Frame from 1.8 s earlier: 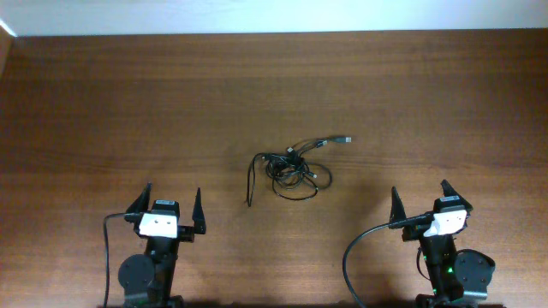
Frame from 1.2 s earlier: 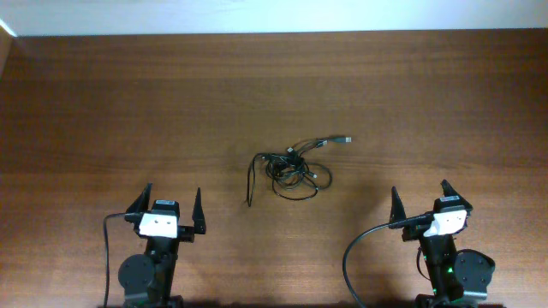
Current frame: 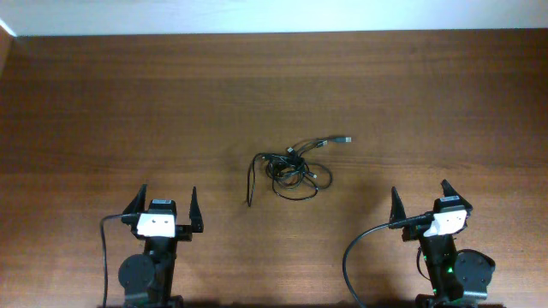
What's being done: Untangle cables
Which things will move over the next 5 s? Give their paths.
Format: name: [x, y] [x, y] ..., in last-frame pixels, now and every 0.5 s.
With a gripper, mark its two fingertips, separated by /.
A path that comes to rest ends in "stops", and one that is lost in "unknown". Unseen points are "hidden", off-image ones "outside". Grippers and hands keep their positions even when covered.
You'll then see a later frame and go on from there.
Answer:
tangled black cables: [293, 169] [293, 169] [293, 169] [293, 169] [293, 169] [293, 169] [297, 141] [301, 107] [295, 102] [292, 95] [290, 87]
robot's left gripper: [146, 187]/[193, 189] [144, 185]/[191, 186] [134, 154]/[185, 158] [165, 88]/[207, 91] [252, 145]/[270, 146] [262, 158]/[281, 159] [271, 170]/[271, 170] [307, 66]/[307, 66] [303, 69]/[303, 69] [307, 58]/[307, 58] [306, 49]/[306, 49]
robot's right gripper: [395, 188]/[441, 181] [387, 193]/[432, 182] [404, 161]/[453, 151] [386, 152]/[423, 140] [386, 144]/[414, 147] [389, 146]/[418, 150] [387, 147]/[415, 151] [387, 144]/[415, 148] [347, 116]/[367, 119] [326, 104]/[337, 108] [295, 99]/[307, 112]

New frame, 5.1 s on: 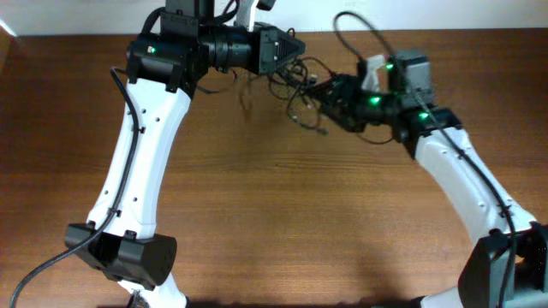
tangled black cables: [289, 86] [299, 82] [295, 110] [327, 133] [337, 150] [336, 154] [337, 153] [327, 141] [289, 104] [311, 104] [315, 105]
robot's left gripper: [303, 47]/[303, 47] [325, 28]/[325, 28] [267, 28]/[267, 28] [225, 90]/[225, 90] [239, 93]/[256, 101] [324, 108]/[335, 117] [349, 118]/[355, 125] [349, 128]/[349, 128] [279, 73]/[279, 73] [302, 69]/[302, 69] [325, 79]/[325, 79]
robot's right gripper: [308, 92]/[318, 108] [318, 79]/[326, 96] [321, 104]/[321, 104] [373, 123]/[373, 123] [372, 127]/[372, 127] [377, 122]/[377, 122] [374, 122]/[374, 122] [375, 122]/[375, 122] [424, 146]/[424, 147] [361, 94]/[377, 103] [366, 100]/[367, 100]

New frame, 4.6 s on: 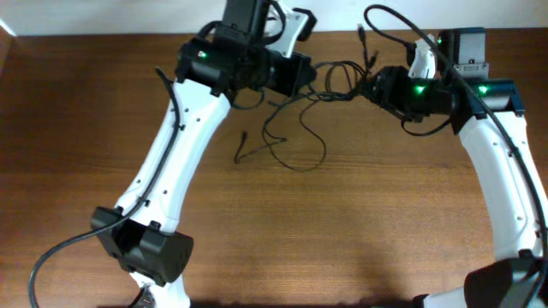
tangled black cables: [315, 104] [315, 105] [315, 106] [317, 105] [322, 103] [282, 105] [270, 111] [295, 117] [325, 121] [374, 119] [297, 118]
robot's left gripper: [312, 74]/[312, 74] [319, 76]/[319, 76] [320, 85]/[320, 85] [301, 71]/[301, 71] [326, 80]/[326, 80] [248, 62]/[248, 62] [277, 59]/[277, 59] [302, 67]/[302, 67] [308, 69]/[308, 69] [268, 64]/[290, 66] [214, 59]/[214, 59]
robot's right gripper: [360, 88]/[375, 99] [366, 106]/[367, 106] [376, 112]/[377, 112] [363, 87]/[375, 92] [334, 87]/[342, 89] [435, 81]/[435, 81] [417, 97]/[417, 97] [344, 93]/[356, 96] [320, 89]/[320, 89] [389, 89]/[389, 89] [436, 120]/[436, 120]

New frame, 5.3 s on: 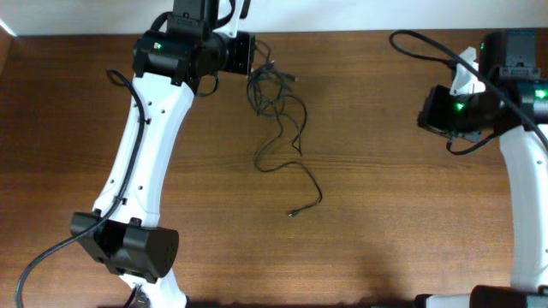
tangled black cables: [277, 115] [291, 110] [283, 165] [283, 165] [283, 165] [287, 145] [322, 113] [298, 139] [270, 117] [267, 110] [287, 108]
robot's left gripper: [246, 51]/[246, 51] [264, 55]/[264, 55] [248, 90]/[291, 102] [267, 121]/[281, 131] [262, 143]/[272, 153] [270, 146]/[270, 146] [302, 63]/[302, 63] [329, 59]/[329, 59] outside outside outside
robot's right gripper: [419, 118]/[419, 118] [389, 113]/[389, 113] [383, 106]/[383, 106] [383, 105]/[383, 105] [384, 105]/[384, 106] [385, 105]/[385, 106] [376, 84]/[376, 84] [367, 88]/[378, 91] [321, 93]/[335, 96] [276, 89]/[290, 93] [290, 101]/[290, 101]

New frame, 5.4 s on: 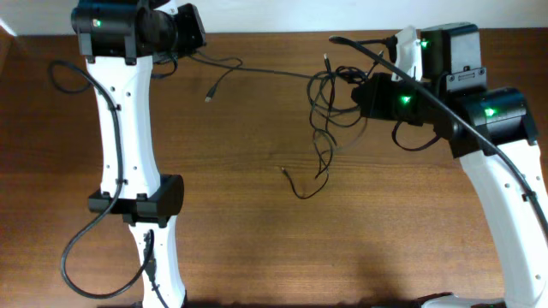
tangled black cables: [324, 104] [341, 110] [342, 112] [344, 116] [348, 120] [350, 122] [352, 128] [350, 121] [348, 111] [344, 109] [339, 113]
robot's left gripper: [197, 40]/[197, 40] [279, 57]/[292, 72] [358, 38]/[365, 57] [362, 51]/[362, 51] [346, 49]/[360, 56] [358, 74]/[370, 74] [308, 22]/[308, 22] outside [98, 21]/[102, 20] [241, 33]/[272, 62] [330, 44]/[356, 67]
robot's right gripper: [356, 94]/[356, 94] [359, 86]/[359, 86] [360, 88]/[360, 88] [361, 92]/[361, 92] [371, 96]/[371, 96] [371, 96]/[371, 96] [385, 114]/[385, 114] [389, 119]/[389, 119] [390, 89]/[390, 89] [383, 86]/[383, 86] [363, 90]/[363, 90]

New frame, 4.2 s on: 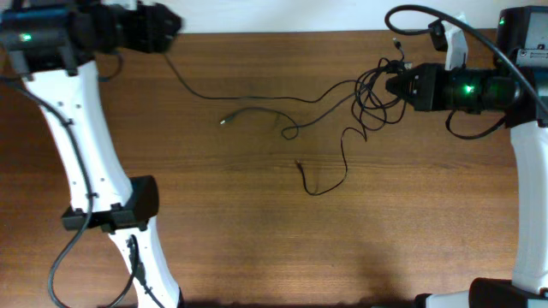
tangled black cables: [348, 107] [342, 111] [337, 114] [327, 115] [304, 103] [299, 97] [298, 93] [297, 90] [298, 104] [300, 131] [301, 137]
robot's left gripper: [155, 19]/[181, 23] [282, 22]/[309, 52] [348, 55]/[364, 71] [344, 50]/[344, 50] [318, 28]/[318, 28] [319, 14]/[319, 14] outside outside [280, 11]/[280, 11] [235, 48]/[246, 47] [202, 44]/[220, 43]
robot's right gripper: [387, 85]/[387, 85] [376, 88]/[376, 88] [361, 90]/[361, 90] [363, 86]/[370, 85] [370, 94]/[391, 97] [342, 93]/[361, 95] [329, 82]/[343, 83] [310, 80]/[321, 81] [347, 81]/[347, 81] [445, 90]/[445, 91] [336, 116]/[358, 120]

